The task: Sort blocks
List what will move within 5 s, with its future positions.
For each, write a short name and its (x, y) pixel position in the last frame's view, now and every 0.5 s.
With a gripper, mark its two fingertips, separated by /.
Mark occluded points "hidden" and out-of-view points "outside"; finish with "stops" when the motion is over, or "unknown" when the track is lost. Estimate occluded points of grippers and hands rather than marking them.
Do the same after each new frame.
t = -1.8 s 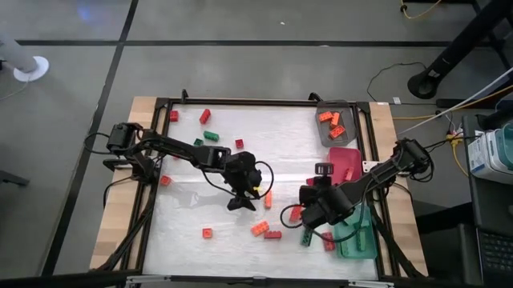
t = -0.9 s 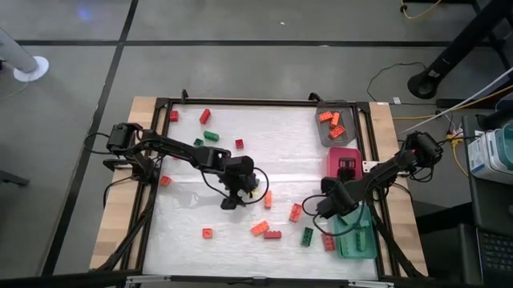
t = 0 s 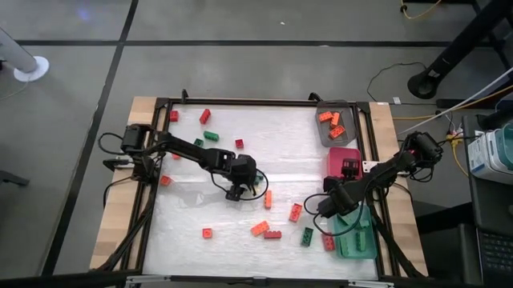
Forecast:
long green block: (255, 183) (255, 183) (257, 190) (267, 201) (274, 207) (277, 209) (281, 212) hidden hidden hidden hidden
robot's left gripper: (250, 178)/(247, 190) (248, 184)/(247, 188) (254, 195)/(253, 198) (267, 207)/(266, 210) (275, 208)/(273, 213) (276, 207)/(274, 213) (273, 203)/(269, 213) (270, 203)/(265, 213) (267, 185)/(265, 195) (262, 171)/(262, 181) (261, 170)/(261, 177)
robot's right gripper: (347, 184)/(349, 172) (333, 193)/(335, 181) (306, 193)/(310, 180) (281, 209)/(284, 195) (276, 214)/(279, 199) (276, 209)/(277, 204) (295, 219)/(297, 214) (342, 228)/(344, 223) (354, 233)/(355, 226) (350, 232)/(352, 224) (339, 230)/(340, 222)

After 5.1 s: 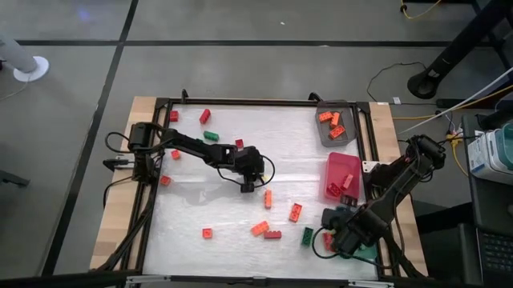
small green block: hidden (273, 188) (273, 194) (274, 201) (274, 206) (275, 208) (274, 208) (274, 208) (273, 208) (272, 211) (274, 214)
robot's left gripper: (261, 172)/(261, 177) (274, 189)/(273, 192) (275, 205)/(274, 208) (275, 206)/(274, 209) (277, 207)/(275, 210) (276, 208)/(274, 211) (276, 209)/(273, 212) (276, 209)/(273, 212) (274, 211)/(271, 214) stops
robot's right gripper: (331, 229)/(333, 220) (299, 217)/(301, 208) (286, 203)/(287, 195) (279, 212)/(278, 197) (273, 218)/(270, 203) (272, 218)/(270, 202) (271, 213)/(270, 204) (272, 218)/(270, 200) (271, 220)/(267, 202) (268, 217)/(265, 204) (268, 216)/(266, 207)

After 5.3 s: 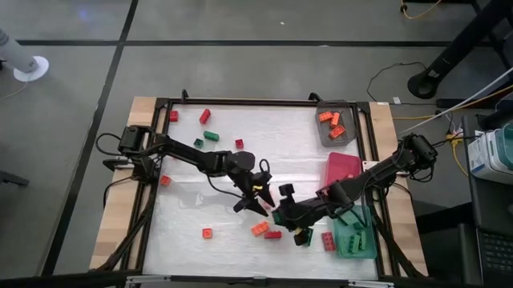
long orange block: (260, 229) (260, 229) (260, 229) (260, 229) (260, 229) (260, 229) (260, 229) (260, 229) (260, 227) (261, 223) (269, 211)
robot's left gripper: (274, 208)/(268, 216) (270, 209)/(264, 217) (273, 208)/(266, 218) (271, 193)/(268, 205) (267, 180)/(272, 189) (265, 186)/(271, 193) (258, 219)/(259, 230) (256, 223)/(258, 235) (259, 223)/(260, 234) (259, 221)/(259, 227) (266, 208)/(266, 216)
robot's right gripper: (276, 223)/(273, 215) (320, 235)/(320, 227) (345, 232)/(346, 223) (347, 235)/(351, 223) (343, 232)/(347, 219) (339, 231)/(342, 218) (331, 230)/(335, 217) (327, 233)/(330, 220) (324, 232)/(328, 219) (302, 228)/(304, 214) (287, 225)/(287, 212)

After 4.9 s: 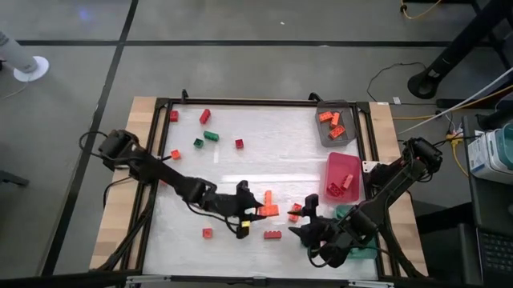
long orange block: (269, 210) (270, 212) (271, 214) (273, 211) (281, 188) hidden hidden hidden (329, 125) stops
robot's left gripper: (265, 208)/(266, 216) (269, 213)/(268, 221) (270, 212)/(268, 220) (271, 208)/(269, 218) (264, 204)/(262, 216) (232, 213)/(231, 223) (214, 228)/(213, 239) (208, 234)/(207, 246) (208, 228)/(207, 239) stops
robot's right gripper: (289, 228)/(288, 213) (277, 214)/(277, 201) (271, 219)/(269, 208) (271, 215)/(270, 209) (282, 187)/(282, 181) (314, 139)/(315, 133) (329, 115)/(332, 110) (329, 113)/(334, 109) (327, 114)/(336, 107) (327, 115)/(336, 107) (320, 119)/(329, 112)

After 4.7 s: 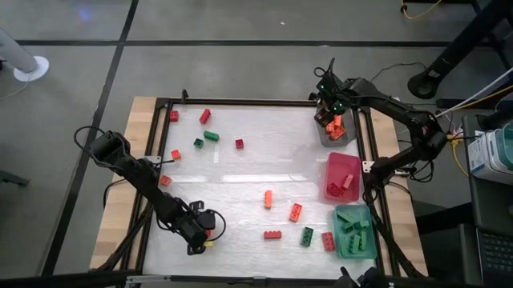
small orange block: (207, 233) (207, 232) (226, 226) (257, 217) (267, 204) (268, 202) (270, 199) (271, 198) hidden hidden hidden
robot's left gripper: (208, 227)/(208, 238) (209, 224)/(209, 233) (230, 224)/(230, 230) (260, 216)/(258, 223) (270, 203)/(268, 210) (270, 204)/(267, 211) (271, 200)/(267, 211) (265, 180)/(263, 191) (240, 164)/(243, 173) (226, 158)/(230, 167) (200, 142)/(207, 150)
robot's right gripper: (326, 116)/(335, 108) (309, 124)/(317, 117) (277, 163)/(276, 150) (276, 206)/(272, 190) (267, 216)/(262, 201) (264, 215)/(261, 205) (264, 212)/(262, 206) (276, 187)/(275, 182) (305, 142)/(305, 137) (325, 118)/(328, 113) (328, 117)/(333, 113)

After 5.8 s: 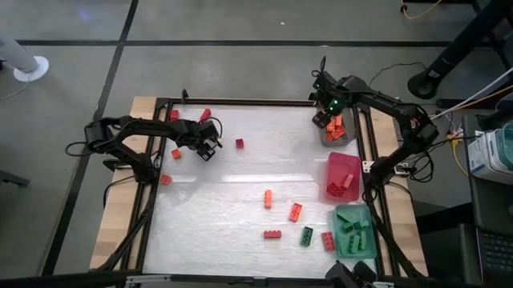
robot's left gripper: (196, 140)/(203, 147) (201, 145)/(204, 149) (227, 167)/(229, 171) (248, 189)/(246, 194) (247, 195)/(244, 201) (247, 195)/(244, 202) (247, 194)/(243, 203) (242, 192)/(238, 204) (244, 191)/(242, 203) (251, 196)/(249, 207) (258, 200)/(254, 212)
robot's right gripper: (322, 120)/(330, 113) (289, 136)/(293, 128) (264, 175)/(262, 162) (254, 199)/(250, 185) (245, 209)/(240, 195) (244, 206)/(242, 200) (246, 207)/(243, 200) (268, 205)/(266, 199) (320, 218)/(320, 212) (346, 230)/(347, 223) (348, 233)/(351, 223)

